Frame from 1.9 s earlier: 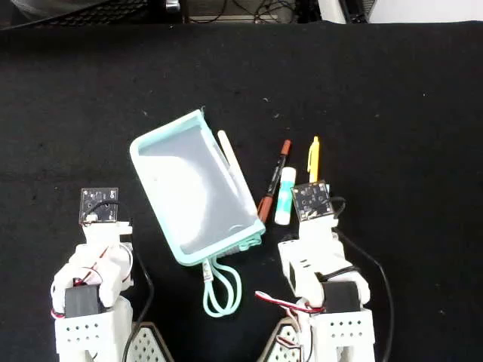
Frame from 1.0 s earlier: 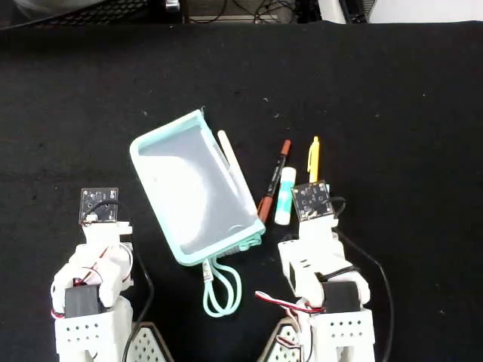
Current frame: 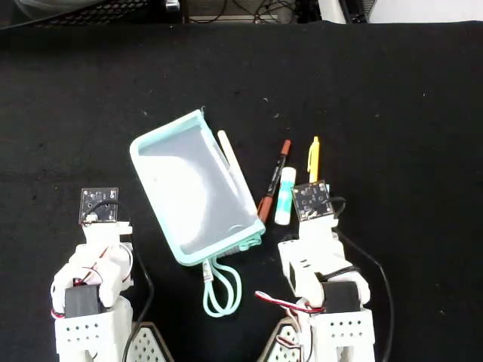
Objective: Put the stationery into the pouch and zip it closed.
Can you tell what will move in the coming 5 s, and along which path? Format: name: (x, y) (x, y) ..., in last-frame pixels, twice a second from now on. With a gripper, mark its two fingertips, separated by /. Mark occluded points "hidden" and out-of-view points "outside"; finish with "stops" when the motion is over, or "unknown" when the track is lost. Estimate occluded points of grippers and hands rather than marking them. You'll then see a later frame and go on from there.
mint translucent zip pouch: (197, 187) (197, 187) (196, 185) (194, 183) (193, 180) (192, 179) (191, 178) (190, 177) (193, 181) (193, 181) (189, 174)
left gripper: (102, 231)/(108, 231) (102, 231)/(108, 231) (104, 225)/(110, 225) (106, 217)/(112, 217) (109, 210)/(115, 210) (111, 210)/(117, 211) stops
right gripper: (302, 221)/(308, 219) (302, 221)/(308, 219) (287, 221)/(294, 217) (269, 221)/(278, 215) (250, 220)/(261, 212) (245, 203)/(261, 192) (244, 198)/(264, 186) (242, 217)/(260, 205) (234, 230)/(247, 220) (235, 231)/(243, 223) (245, 214)/(253, 208)

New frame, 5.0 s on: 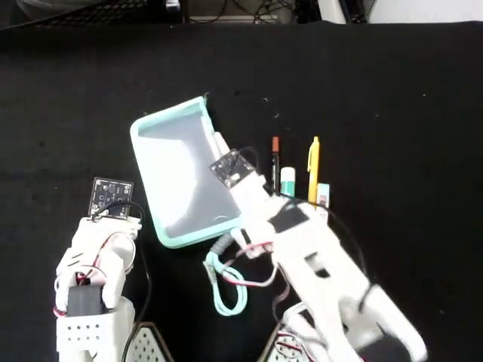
mint translucent zip pouch: (189, 174) (189, 174) (189, 174) (189, 172) (189, 170) (193, 167) stops
white pen: (239, 173) (239, 173) (239, 173) (239, 172) (239, 172) (243, 167) (246, 163) (246, 163) (245, 162) stops
right gripper: (245, 214)/(253, 208) (222, 241)/(231, 231) (211, 259)/(217, 247) (226, 243)/(233, 234) (242, 226)/(249, 220) (269, 223)/(278, 217) (297, 219)/(308, 213) (277, 216)/(291, 207) (263, 218)/(281, 206) (261, 223)/(276, 212) (262, 225)/(270, 219)

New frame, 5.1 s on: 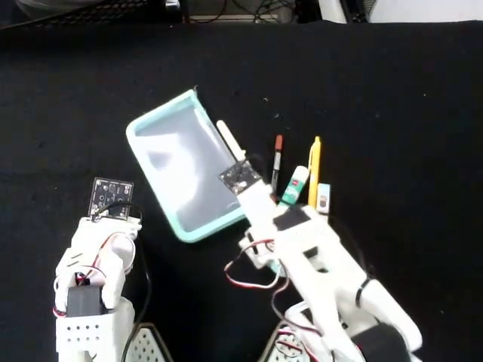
mint translucent zip pouch: (194, 167) (195, 168) (195, 168) (195, 168) (195, 168) (189, 156) (183, 142) (189, 140) (178, 138) (186, 143) (193, 148)
left gripper: (112, 212)/(118, 213) (112, 212)/(118, 213) (112, 212)/(118, 213) (112, 212)/(118, 213) (112, 212)/(118, 213) (112, 212)/(118, 213) (106, 210)/(112, 211) (35, 128)/(40, 127) (72, 130)/(97, 123) (95, 142)/(119, 139) (118, 154)/(142, 154)
right gripper: (262, 225)/(269, 221) (275, 219)/(287, 210) (263, 222)/(279, 211) (263, 224)/(278, 213) (266, 222)/(274, 216) (251, 186)/(257, 181) (214, 137)/(220, 130) (205, 108)/(211, 102) (186, 109)/(192, 103) (176, 101)/(182, 95) (166, 94)/(173, 88)

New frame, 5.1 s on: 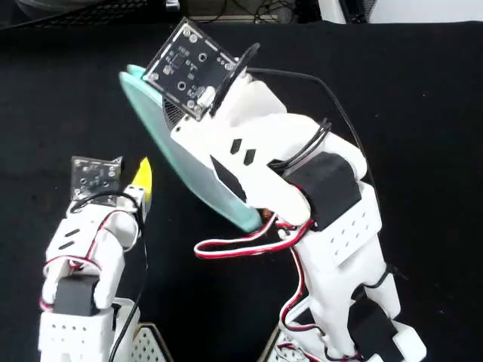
mint translucent zip pouch: (195, 149) (195, 168) (195, 186) (205, 189) (202, 187) (184, 206) (174, 219) (179, 202) (188, 184) (189, 181) (194, 198)
left gripper: (122, 157)/(146, 158) (101, 138)/(127, 138) (81, 119)/(107, 117) (128, 138)/(155, 140) (160, 173)/(185, 180) (137, 176)/(163, 184) (106, 170)/(135, 177) (131, 200)/(158, 209) (160, 210)/(183, 220) (123, 180)/(149, 185) (78, 153)/(108, 153)
right gripper: (165, 92)/(171, 86) (187, 133)/(193, 127) (210, 174)/(215, 167) (237, 149)/(243, 143) (206, 137)/(212, 131) (180, 170)/(186, 163) (172, 188)/(176, 181) (169, 162)/(173, 156) (165, 136)/(171, 130) (163, 134)/(170, 128) (171, 169)/(177, 163)

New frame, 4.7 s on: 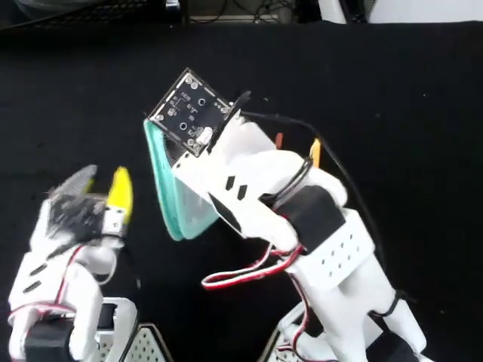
mint translucent zip pouch: (186, 181) (199, 209) (199, 207) (199, 206) (199, 205) (199, 205) (198, 205) (195, 204) (185, 192) (179, 186) (180, 188)
left gripper: (96, 166)/(123, 167) (66, 145)/(97, 144) (90, 151)/(120, 155) (113, 157)/(143, 165) (125, 156)/(155, 168) (134, 160)/(158, 171) (148, 169)/(160, 176) (153, 174)/(159, 178) (133, 177)/(139, 181) (122, 179)/(128, 182) (127, 180)/(132, 183)
right gripper: (164, 137)/(170, 130) (177, 191)/(181, 184) (177, 188)/(181, 181) (177, 185)/(182, 178) (177, 183)/(182, 176) (179, 185)/(184, 178) (182, 188)/(187, 179) (196, 200)/(202, 183) (221, 188)/(230, 165) (232, 179)/(243, 157) (232, 187)/(243, 164)

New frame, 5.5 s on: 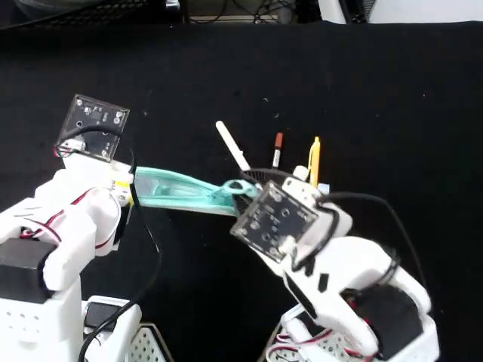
mint translucent zip pouch: (180, 191) (180, 190) (179, 189) (178, 189) (178, 199) (175, 198) (173, 206) (140, 193) (125, 183) (131, 179) (133, 174)
left gripper: (131, 181)/(137, 184) (130, 182)/(136, 185) (129, 183)/(134, 186) (129, 185)/(134, 188) (135, 196)/(140, 199) (132, 196)/(137, 199) (130, 195)/(135, 198) (94, 189)/(99, 191) (80, 187)/(85, 189) (89, 186)/(94, 188) (91, 183)/(97, 185)
right gripper: (232, 194)/(242, 171) (231, 190)/(243, 167) (230, 185)/(243, 163) (229, 185)/(243, 163) (231, 190)/(244, 168) (232, 191)/(244, 169) (249, 191)/(270, 162) (257, 187)/(284, 157) (254, 190)/(279, 170) (246, 192)/(267, 177) (236, 190)/(257, 175)

